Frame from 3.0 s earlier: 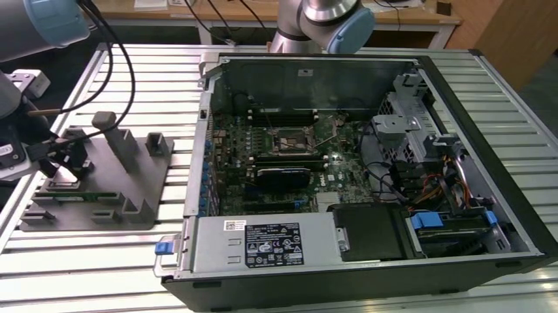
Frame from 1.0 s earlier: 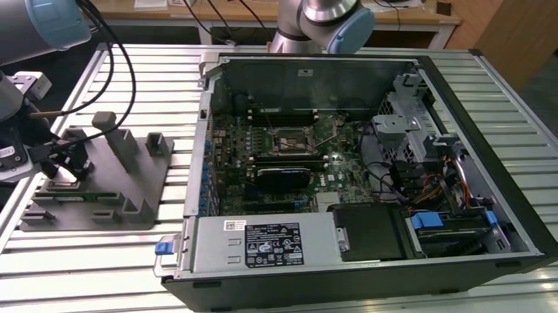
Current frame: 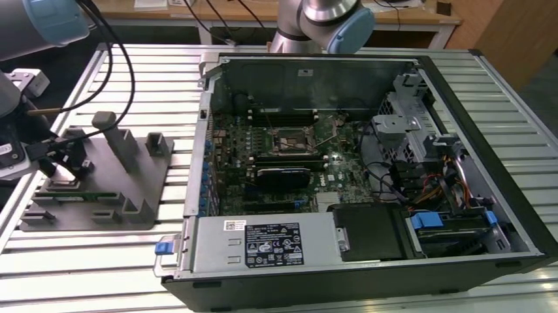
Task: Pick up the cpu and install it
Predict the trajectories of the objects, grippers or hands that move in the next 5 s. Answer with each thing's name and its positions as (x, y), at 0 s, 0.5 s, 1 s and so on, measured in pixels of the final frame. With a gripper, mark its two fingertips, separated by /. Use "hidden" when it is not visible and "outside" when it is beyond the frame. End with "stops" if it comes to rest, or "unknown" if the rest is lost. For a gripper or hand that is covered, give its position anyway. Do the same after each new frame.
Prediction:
silver square CPU: (65, 173) (63, 171) (61, 168) (59, 166) (57, 163) (55, 162) (53, 160) (51, 158) (49, 157) (47, 155) (45, 153)
gripper: (81, 174)/(57, 173) (79, 171)/(55, 171) (77, 169)/(52, 168) (75, 167)/(50, 166) (73, 165)/(48, 164) (71, 163)/(47, 162) (70, 162)/(45, 161) (69, 160)/(43, 159) (67, 158)/(42, 157) (65, 156)/(39, 155) (63, 153)/(37, 153)

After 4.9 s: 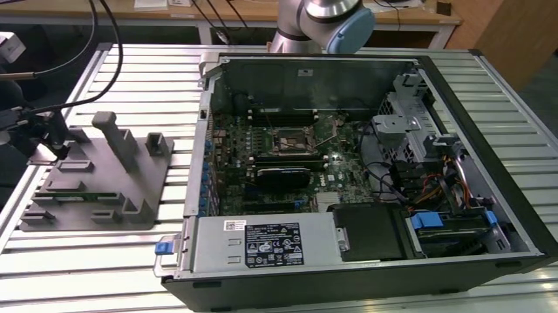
silver square CPU: (45, 153) (42, 151) (39, 148) (36, 144) (32, 141) (29, 138) (25, 134) (21, 130) (17, 126) (13, 122) (9, 117)
gripper: (63, 154)/(38, 153) (61, 151)/(35, 151) (59, 149)/(32, 148) (56, 145)/(29, 144) (53, 142)/(25, 141) (49, 138)/(22, 137) (47, 135)/(18, 134) (43, 131)/(15, 130) (40, 127)/(11, 126) (36, 123)/(7, 122) (33, 119)/(3, 118)

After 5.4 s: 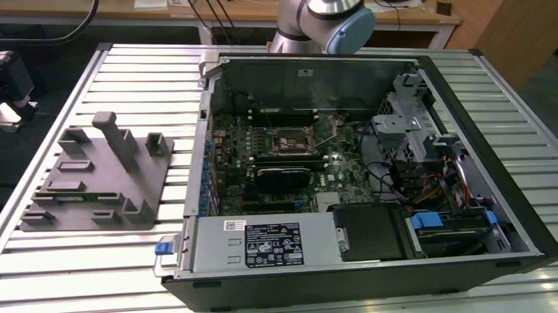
silver square CPU: (6, 114) (3, 108) (1, 103) (0, 100) hidden hidden hidden hidden (0, 92) stops
gripper: (30, 115)/outside (26, 111)/outside (21, 106)/outside (17, 101)/outside (13, 96)/outside (10, 93)/outside (10, 92)/outside (11, 92)/outside (14, 92)/outside (17, 92)/outside (20, 92)/outside

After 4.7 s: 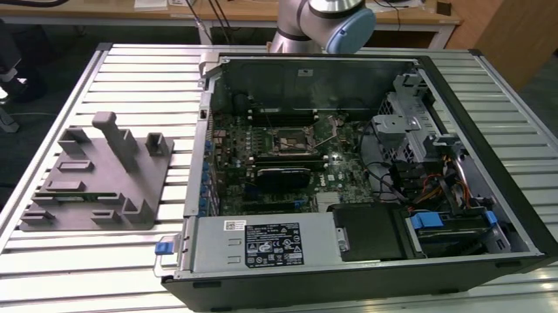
silver square CPU: (0, 90) (1, 90) (3, 90) (6, 90) (12, 90) (19, 90) (26, 90) (32, 90) (38, 90) (45, 90) (51, 90)
gripper: (18, 92)/outside (22, 92)/outside (26, 92)/outside (31, 92)/outside (37, 92)/(5, 91) (44, 92)/(12, 91) (52, 92)/(19, 91) (58, 92)/(25, 91) (64, 92)/(32, 91) (69, 92)/(36, 91) (75, 92)/(42, 91)

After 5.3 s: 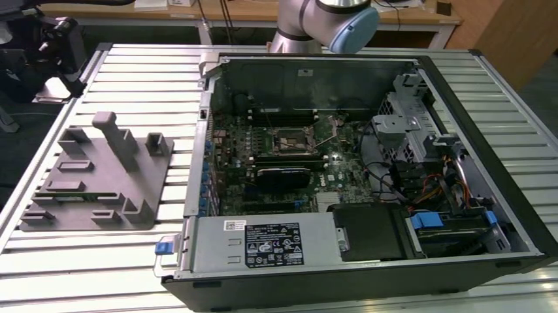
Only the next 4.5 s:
silver square CPU: (54, 90) (61, 90) (68, 90) (75, 90) (83, 90) (92, 90) (101, 89) (112, 89) (123, 89) (131, 89)
gripper: (78, 92)/(45, 91) (84, 92)/(52, 91) (90, 92)/(58, 91) (97, 92)/(65, 91) (104, 92)/(71, 91) (111, 92)/(79, 91) (122, 92)/(90, 90) (133, 91)/(101, 90) (143, 91)/(112, 90) (153, 91)/(121, 90)

